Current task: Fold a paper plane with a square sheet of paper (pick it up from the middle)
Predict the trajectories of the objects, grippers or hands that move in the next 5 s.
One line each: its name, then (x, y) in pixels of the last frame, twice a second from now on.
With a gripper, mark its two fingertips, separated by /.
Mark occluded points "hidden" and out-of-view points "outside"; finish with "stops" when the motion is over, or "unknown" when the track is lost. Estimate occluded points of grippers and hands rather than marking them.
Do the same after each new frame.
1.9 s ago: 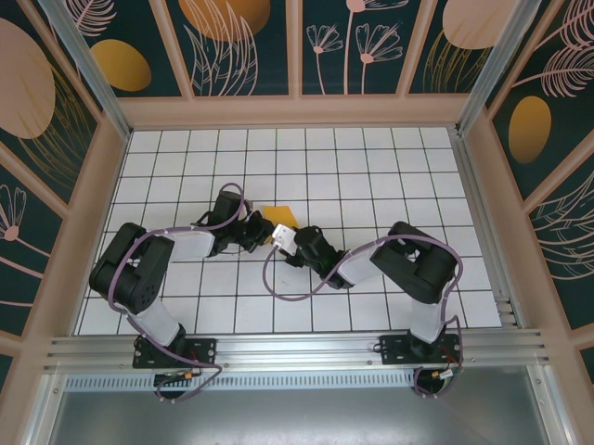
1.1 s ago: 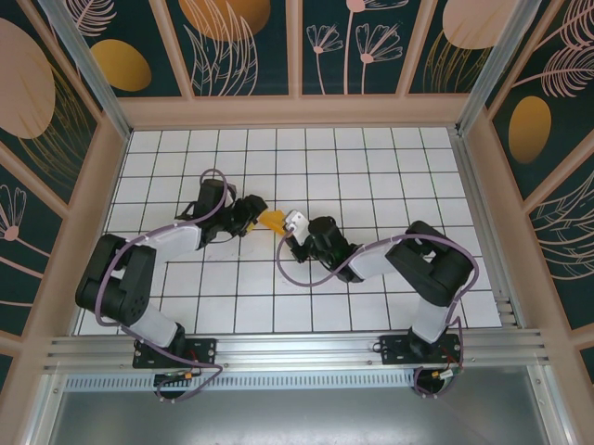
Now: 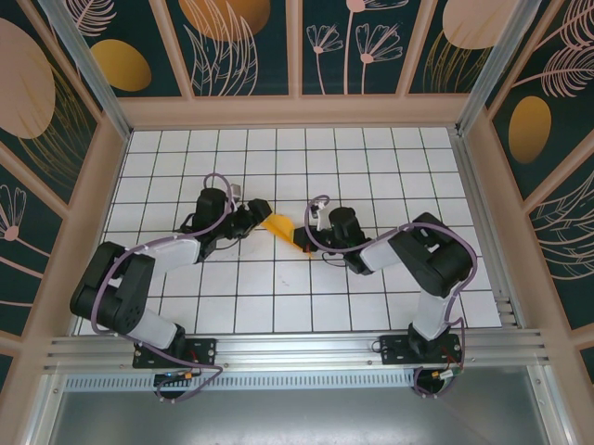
robot's left gripper: (261, 220)/(272, 210) (271, 224)/(281, 214) (276, 228)/(285, 219) (279, 228)/(287, 220) (281, 231)/(289, 223) (282, 234)/(289, 227) stops
robot's right gripper: (292, 233)/(292, 233) (293, 232)/(293, 232) (294, 239)/(294, 239) (293, 241)/(293, 241) (293, 242)/(293, 242) (293, 240)/(293, 240) (293, 240)/(293, 240) (292, 240)/(292, 240) (292, 239)/(292, 239) (294, 237)/(296, 238) (297, 242)/(298, 243)

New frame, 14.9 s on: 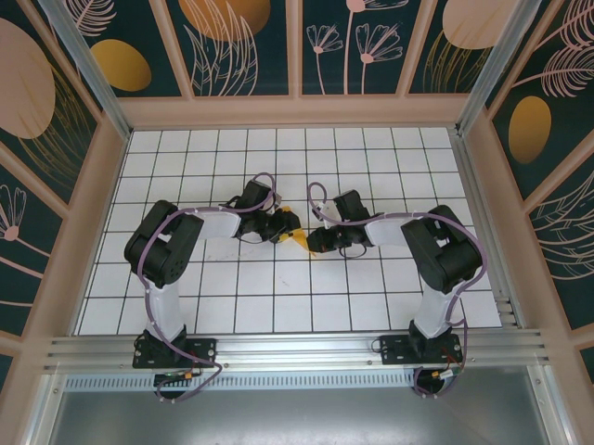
robot's left gripper: (291, 234)/(299, 228) (291, 234)/(299, 228) (291, 234)/(299, 228) (291, 234)/(299, 228) (291, 234)/(299, 228) (291, 234)/(299, 228) (291, 234)/(300, 227) (292, 222)/(300, 216) (298, 231)/(305, 227) stops

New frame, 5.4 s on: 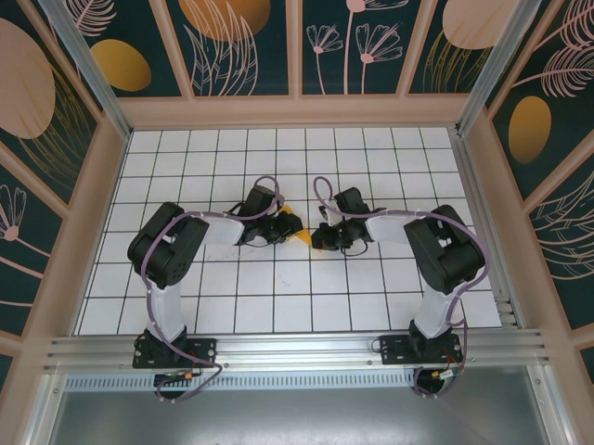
robot's right gripper: (312, 245)/(313, 245) (312, 244)/(313, 244) (314, 246)/(315, 246) (313, 244)/(314, 245) (314, 246)/(315, 246) (320, 249)/(321, 249) (312, 236)/(312, 236) (313, 239)/(313, 239) (309, 232)/(310, 232) (308, 240)/(308, 240) (310, 242)/(310, 242)

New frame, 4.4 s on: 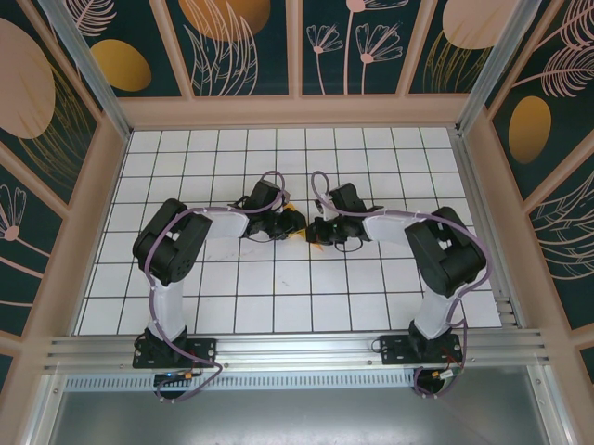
robot's left gripper: (299, 230)/(305, 226) (299, 229)/(306, 225) (294, 215)/(302, 211) (290, 214)/(298, 211) (288, 214)/(296, 211) (280, 207)/(288, 204) (271, 194)/(280, 191) (297, 217)/(301, 215) (303, 230)/(306, 228) (300, 227)/(305, 225) (288, 216)/(294, 214)

